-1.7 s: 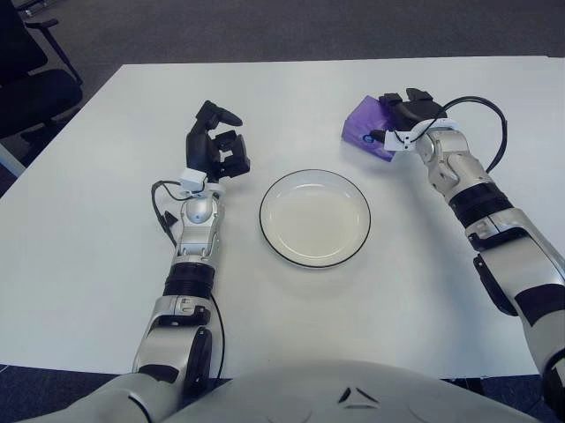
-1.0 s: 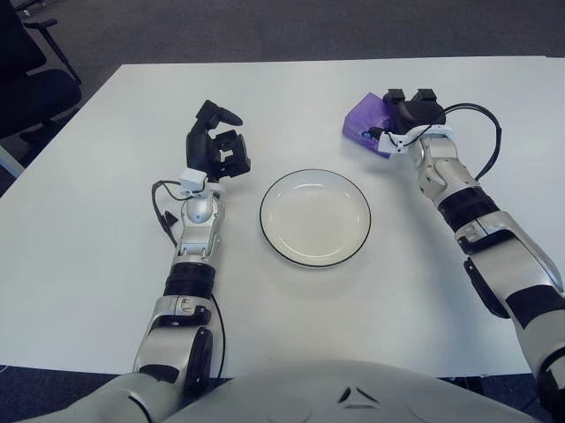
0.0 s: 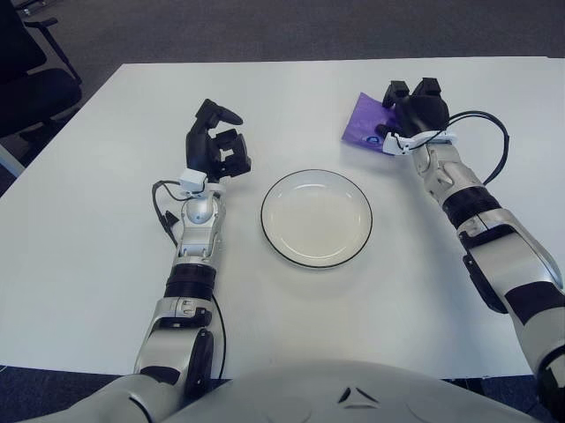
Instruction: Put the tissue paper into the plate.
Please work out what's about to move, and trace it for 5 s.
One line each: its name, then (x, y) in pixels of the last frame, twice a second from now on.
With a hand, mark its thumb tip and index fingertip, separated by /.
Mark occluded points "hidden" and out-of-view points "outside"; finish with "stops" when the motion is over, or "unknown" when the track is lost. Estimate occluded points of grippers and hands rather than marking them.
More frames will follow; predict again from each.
purple tissue pack: (376, 125) (376, 126) (377, 127) (380, 132) stops
right robot hand: (376, 129)/(385, 107) (377, 129)/(384, 108) (379, 130)/(384, 109) (387, 131)/(392, 111) (394, 121)/(402, 103) (398, 109)/(407, 94) (396, 116)/(402, 97) (384, 142)/(382, 111) (379, 153)/(369, 114) (374, 163)/(357, 117) (370, 164)/(350, 115)

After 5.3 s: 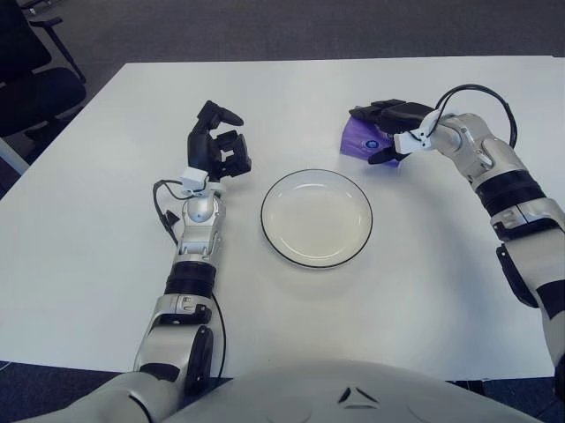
purple tissue pack: (375, 138) (376, 133) (377, 131) (379, 129) (386, 131) (393, 134) (400, 137) (390, 130) (376, 126) (347, 133) (326, 137)
right robot hand: (368, 161)/(350, 112) (366, 155)/(352, 108) (369, 157)/(355, 107) (371, 159)/(358, 106) (374, 155)/(363, 110) (378, 152)/(369, 114) (381, 148)/(375, 118) (376, 137)/(372, 105) (370, 128)/(367, 96) (359, 131)/(355, 103) (350, 136)/(343, 112)

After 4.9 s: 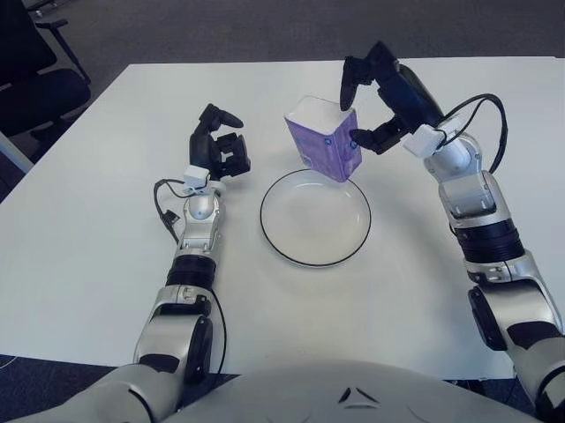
purple tissue pack: (324, 138) (335, 133) (346, 128) (353, 125) stops
right robot hand: (350, 133)/(344, 109) (347, 146)/(339, 125) (344, 159)/(334, 140) (343, 170)/(332, 153) (347, 166)/(338, 151) (361, 148)/(353, 131) (372, 134)/(368, 111) (377, 129)/(365, 93) (384, 132)/(356, 84) (375, 135)/(349, 86) (366, 138)/(342, 88)

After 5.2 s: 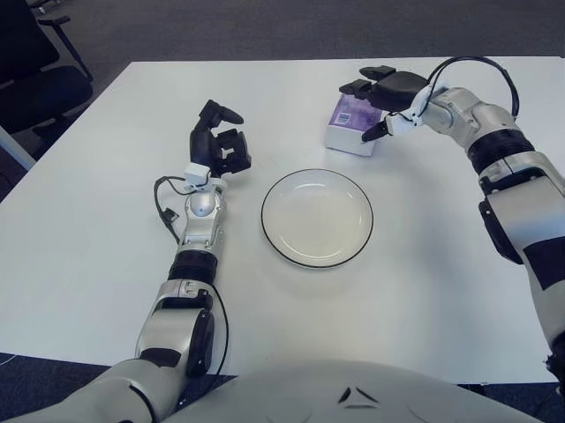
right robot hand: (362, 139)/(339, 89) (361, 142)/(339, 94) (360, 144)/(339, 98) (359, 145)/(339, 102) (358, 144)/(339, 102) (358, 143)/(339, 104) (360, 145)/(339, 106) (363, 146)/(340, 108) (362, 144)/(337, 103) (360, 143)/(335, 100) (357, 148)/(335, 106)

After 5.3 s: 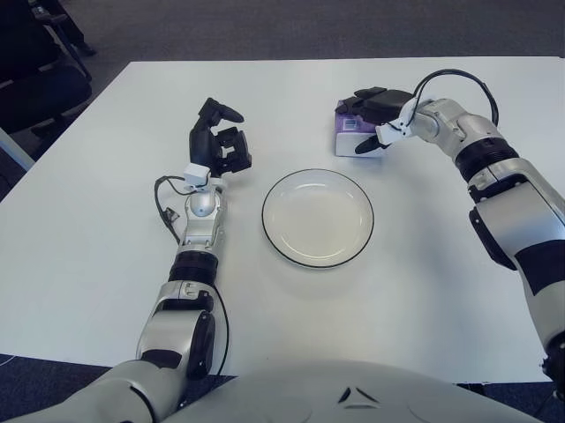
purple tissue pack: (359, 128) (359, 127) (360, 126) (365, 128) (368, 129) (368, 130) (368, 130) (367, 130) (366, 112) (367, 92) (357, 97)
right robot hand: (355, 152)/(335, 110) (354, 153)/(335, 111) (354, 153)/(337, 111) (357, 151)/(342, 114) (359, 151)/(345, 116) (361, 151)/(346, 118) (363, 151)/(347, 119) (364, 151)/(348, 120) (362, 138)/(349, 104) (362, 124)/(351, 84) (358, 128)/(344, 87)

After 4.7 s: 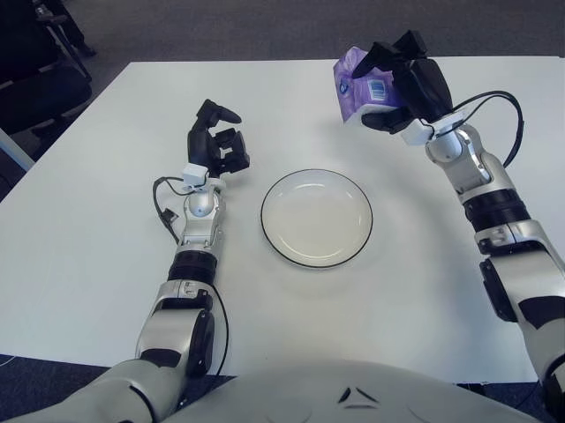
purple tissue pack: (367, 85) (351, 104) (335, 123) (318, 154) (317, 168) (321, 180) (326, 191) (325, 186) stops
white plate with dark rim: (318, 218) (316, 218) (315, 218) (315, 218) (315, 218) (315, 218) (315, 218) (317, 206) (317, 201) stops
right robot hand: (362, 119)/(352, 78) (355, 134)/(339, 93) (348, 149)/(326, 109) (344, 171)/(316, 137) (345, 183)/(316, 154) (349, 200)/(317, 171) (353, 216)/(318, 189) (368, 223)/(313, 185) (384, 190)/(322, 145) (418, 152)/(338, 106) (400, 140)/(356, 96)

